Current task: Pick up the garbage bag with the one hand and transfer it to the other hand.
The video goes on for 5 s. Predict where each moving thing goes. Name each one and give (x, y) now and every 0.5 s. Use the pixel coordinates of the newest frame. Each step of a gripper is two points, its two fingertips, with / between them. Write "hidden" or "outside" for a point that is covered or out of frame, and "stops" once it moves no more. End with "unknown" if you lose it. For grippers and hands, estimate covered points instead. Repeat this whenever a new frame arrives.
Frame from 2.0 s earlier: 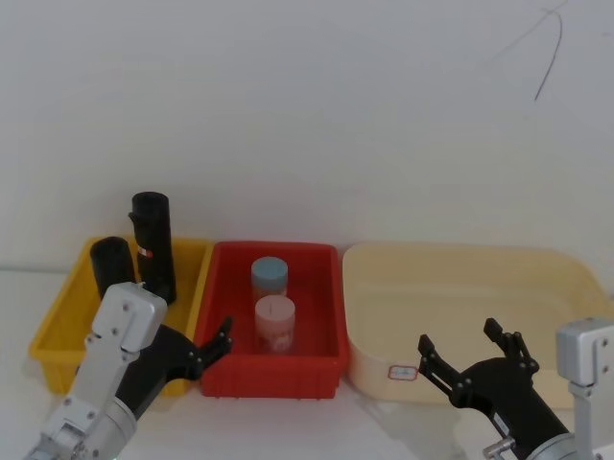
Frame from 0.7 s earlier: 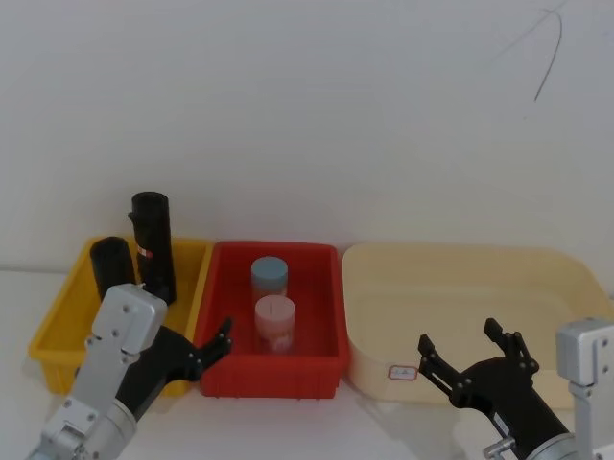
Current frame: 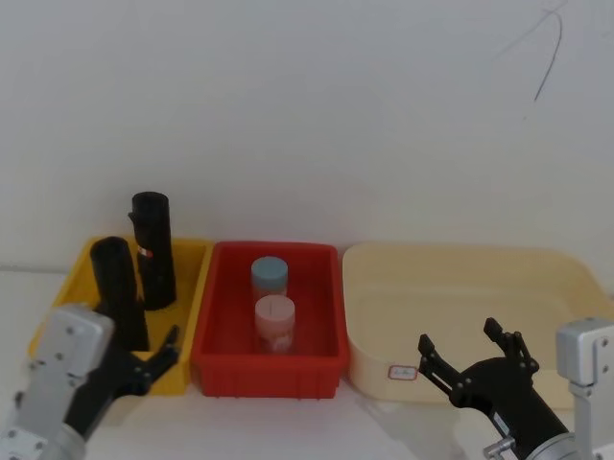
black garbage bag roll: (120, 294) (120, 294) (120, 294) (120, 294) (120, 294) (120, 294) (118, 293) (116, 290) (145, 257) (193, 250) (244, 250)
robot's left gripper: (109, 303)/(175, 331) (51, 301)/(121, 324) (58, 294)/(125, 313) (68, 282)/(134, 299) (77, 266)/(140, 282) (82, 258)/(143, 273) (89, 260)/(136, 269) (100, 258)/(129, 264) (133, 218)/(158, 227) (194, 186)/(218, 199) (261, 194)/(284, 208)

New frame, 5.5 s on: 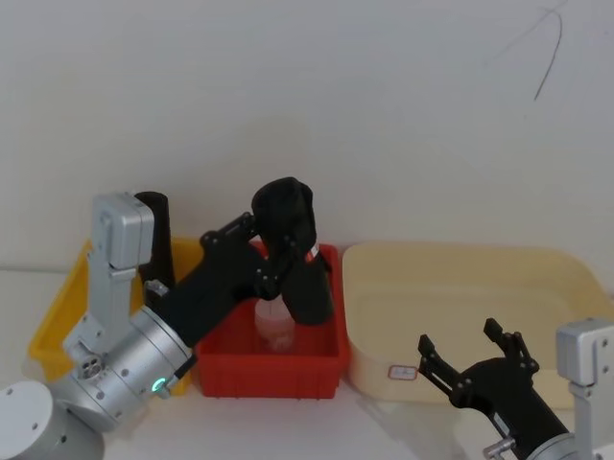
black garbage bag roll: (295, 251) (301, 255) (303, 257) (304, 257) (304, 257) (304, 257) (304, 257) (304, 257) (304, 257) (309, 257) (346, 241)
robot's left gripper: (285, 208)/(306, 221) (292, 212)/(312, 224) (293, 213)/(314, 225) (294, 213)/(314, 226) (294, 214)/(314, 226) (294, 214)/(314, 226) (294, 214)/(314, 226) (294, 214)/(314, 226) (294, 214)/(314, 226) (289, 210)/(321, 228) (278, 204)/(332, 236)
robot's right gripper: (420, 340)/(483, 322) (408, 341)/(470, 318) (369, 342)/(425, 304) (333, 335)/(384, 287) (312, 328)/(360, 277) (296, 321)/(344, 269) (285, 312)/(333, 262) (273, 315)/(318, 266) (277, 305)/(304, 276) (283, 301)/(309, 275) (320, 279)/(347, 256)

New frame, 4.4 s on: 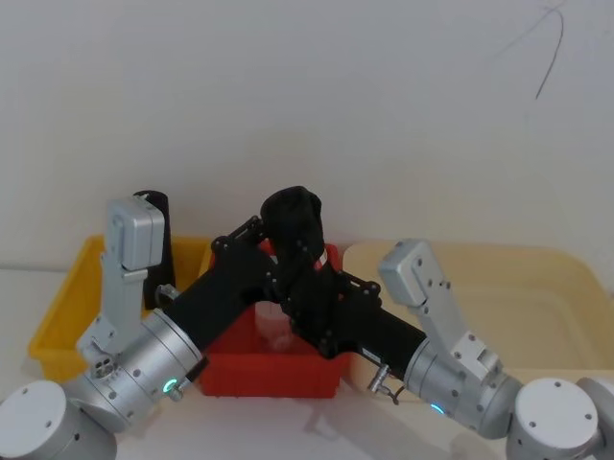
black garbage bag roll: (303, 260) (333, 244) (401, 228) (467, 231) (485, 289) (454, 313) (446, 315) stops
robot's left gripper: (292, 211)/(318, 227) (280, 205)/(331, 235) (278, 204)/(332, 236) (278, 204)/(332, 236) (278, 204)/(332, 236) (278, 204)/(332, 236) (261, 201)/(317, 232) (190, 190)/(253, 219) (115, 181)/(184, 208) (87, 177)/(160, 203) (79, 176)/(153, 202)
robot's right gripper: (281, 302)/(307, 276) (307, 286)/(333, 262) (373, 260)/(402, 243) (443, 260)/(473, 248) (469, 279)/(511, 265) (464, 281)/(521, 262) (437, 281)/(494, 259) (370, 300)/(423, 270) (312, 312)/(362, 275) (278, 319)/(324, 280) (260, 325)/(302, 285)

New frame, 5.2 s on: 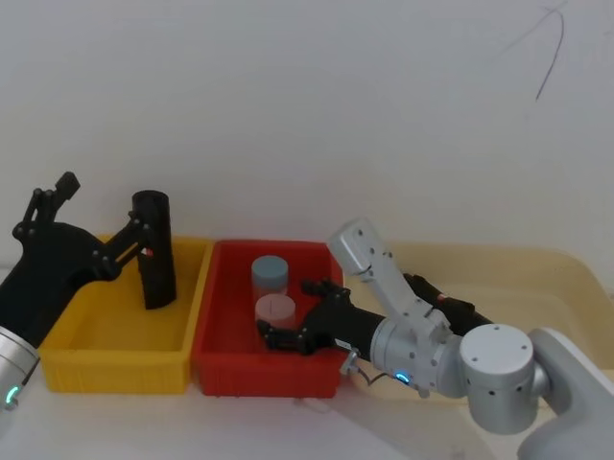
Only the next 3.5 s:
small jar with pink lid: (275, 324) (275, 324) (275, 324) (276, 319) (290, 290) (323, 234) (369, 261) (394, 315)
robot's right gripper: (256, 327)/(296, 286) (250, 325)/(289, 285) (247, 328)/(285, 288) (251, 321)/(277, 292) (254, 284)/(281, 258) (295, 211)/(327, 188) (353, 243)/(385, 222) (372, 297)/(409, 273)

